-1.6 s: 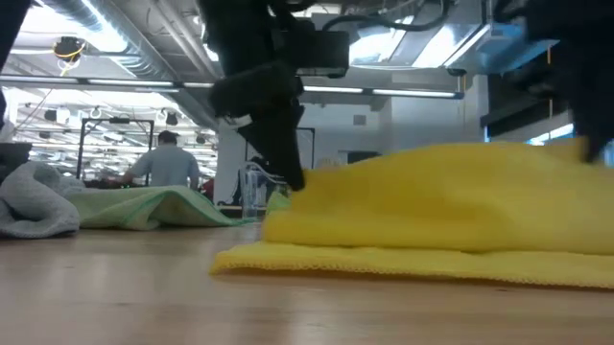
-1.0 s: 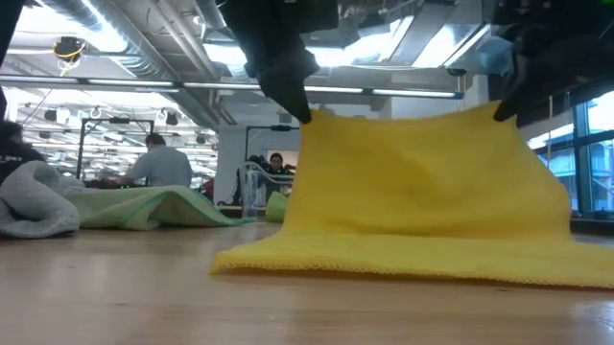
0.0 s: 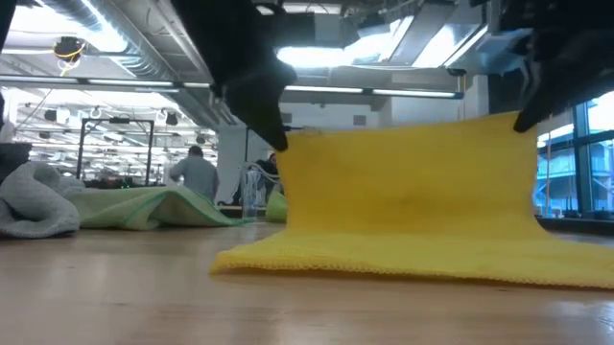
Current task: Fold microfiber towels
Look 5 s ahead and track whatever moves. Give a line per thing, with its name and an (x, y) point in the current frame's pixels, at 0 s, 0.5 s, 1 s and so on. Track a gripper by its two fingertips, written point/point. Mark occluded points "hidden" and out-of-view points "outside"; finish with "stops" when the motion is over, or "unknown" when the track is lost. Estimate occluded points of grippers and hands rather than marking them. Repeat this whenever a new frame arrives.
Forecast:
yellow microfiber towel: (414, 211) (434, 220) (446, 224) (446, 214) (444, 211) (439, 227) (434, 243) (432, 249) stops
robot's left gripper: (283, 150)/(283, 150) (294, 160)/(294, 160) (272, 191)/(272, 191) (277, 153)/(277, 153) (266, 157)/(266, 157) (254, 161)/(252, 161) (257, 135)/(254, 136) (332, 155)/(332, 155) (350, 146)/(346, 135) (363, 144)/(362, 142) (364, 142)/(361, 142)
robot's right gripper: (527, 123)/(526, 123) outside outside outside outside outside outside outside outside/(580, 162) outside outside

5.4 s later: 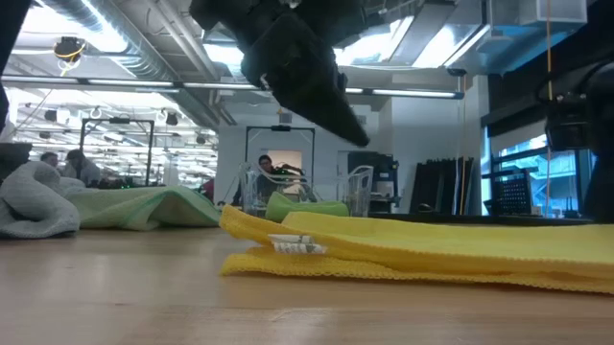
yellow microfiber towel: (432, 249) (432, 249) (432, 249) (432, 246) (424, 242) (404, 239) (384, 236) (420, 242) (456, 249) (519, 251) (523, 252)
robot's left gripper: (366, 146)/(363, 145) (339, 191)/(335, 194) (337, 189)/(333, 189) (296, 243)/(290, 245) (298, 241)/(291, 241) (314, 227)/(310, 226) (303, 137)/(306, 139) (279, 157)/(283, 163) (260, 174)/(266, 181) (300, 157)/(306, 162) (400, 150)/(405, 152)
robot's right gripper: (604, 207)/(610, 232) (573, 89)/(543, 124) outside outside/(577, 261) (514, 255)/(490, 243) (442, 206)/(428, 192) (407, 130)/(392, 140) (356, 236)/(350, 218) (528, 282)/(472, 259) outside/(604, 230) (535, 44)/(491, 57)

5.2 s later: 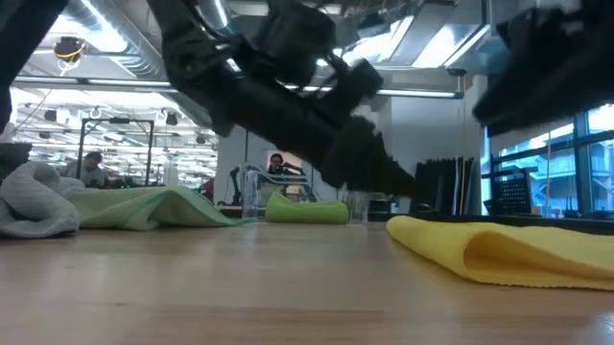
yellow microfiber towel: (523, 252) (521, 252) (518, 253) (518, 253) (510, 254) (508, 254) (508, 254) (508, 254) (508, 254) (508, 253) (504, 251)
robot's left gripper: (420, 193)/(425, 196) (404, 229)/(409, 234) (405, 224)/(411, 228) (400, 226)/(406, 231) (400, 159)/(397, 168) (375, 173)/(362, 199) (384, 192)/(372, 218) (384, 207)/(373, 234) (386, 207)/(375, 233) (390, 213)/(379, 239) (387, 221)/(373, 247)
robot's right gripper: (525, 112)/(482, 107) (489, 196)/(456, 173) (438, 271)/(405, 246) (426, 129)/(394, 131) outside outside outside outside outside outside outside

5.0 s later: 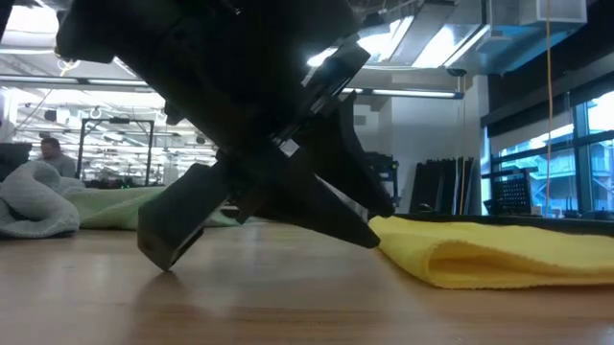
yellow microfiber towel: (504, 251) (521, 226) (515, 200) (507, 187) (506, 183) (501, 181) (497, 178) (493, 175) (489, 172) (482, 176) (472, 185)
robot's left gripper: (387, 221)/(373, 247) (406, 227)/(391, 256) (421, 243)/(402, 274) (442, 214)/(428, 258) (468, 179)/(470, 217) (514, 219)/(530, 259) (497, 217)/(509, 256) (491, 172)/(510, 204) (479, 175)/(490, 193) (454, 149)/(454, 149) (415, 162)/(415, 162)
robot's right gripper: outside outside (573, 113)/(572, 112) (546, 97)/(546, 96) (535, 100)/(534, 100) (533, 100)/(533, 100) (527, 87)/(527, 87) (499, 75)/(500, 74) (501, 77)/(501, 77) (506, 79)/(506, 78) (533, 101)/(533, 100)

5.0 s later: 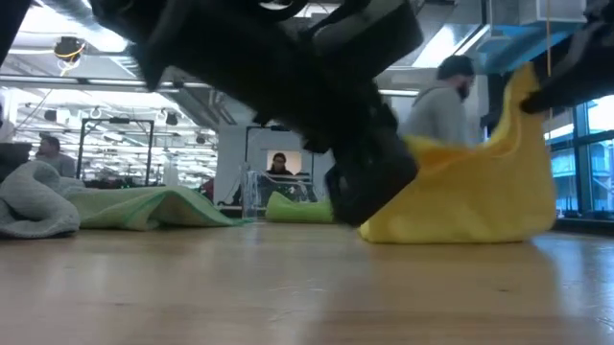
yellow microfiber towel: (472, 185) (483, 188) (481, 207) (477, 214) (473, 219) (469, 222) (464, 225) (462, 226) stops
robot's left gripper: (415, 162)/(415, 162) (409, 162)/(409, 162) (396, 205)/(396, 205) (395, 209)/(395, 209) (394, 220)/(394, 220) (388, 221)/(389, 222) (379, 222)/(386, 227) (376, 204)/(383, 210) (370, 174)/(377, 180) (395, 196)/(401, 200) (388, 206)/(393, 212)
robot's right gripper: (533, 101)/(533, 100) (567, 114)/(566, 112) (535, 167)/(535, 165) (528, 191)/(529, 189) (522, 198)/(525, 189) (514, 192)/(520, 174) (514, 192)/(520, 174) (516, 184)/(519, 168) (517, 194)/(508, 173) (511, 213)/(503, 191) (516, 226)/(509, 204)

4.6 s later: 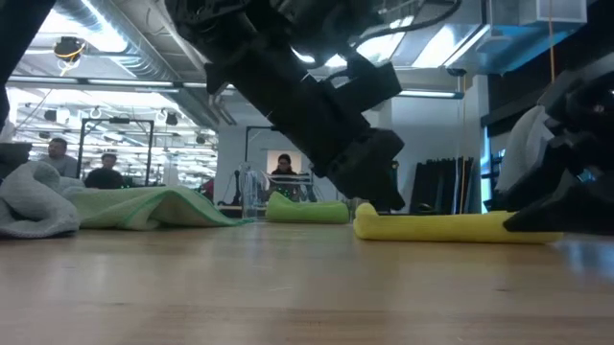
robot's left gripper: (395, 202)/(401, 207) (392, 211)/(397, 216) (389, 211)/(388, 221) (398, 215)/(397, 231) (390, 229)/(391, 248) (387, 238)/(389, 257) (383, 238)/(387, 257) (382, 240)/(388, 258) (373, 220)/(377, 240) (342, 175)/(343, 193) (291, 165)/(290, 184)
robot's right gripper: (514, 222)/(507, 200) (519, 228)/(510, 206) (521, 232)/(506, 206) (486, 228)/(473, 202) (484, 239)/(474, 215) (488, 245)/(478, 221) (493, 247)/(485, 231) (503, 254)/(493, 238) (518, 238)/(507, 221) (487, 197)/(478, 182) (393, 197)/(393, 189)

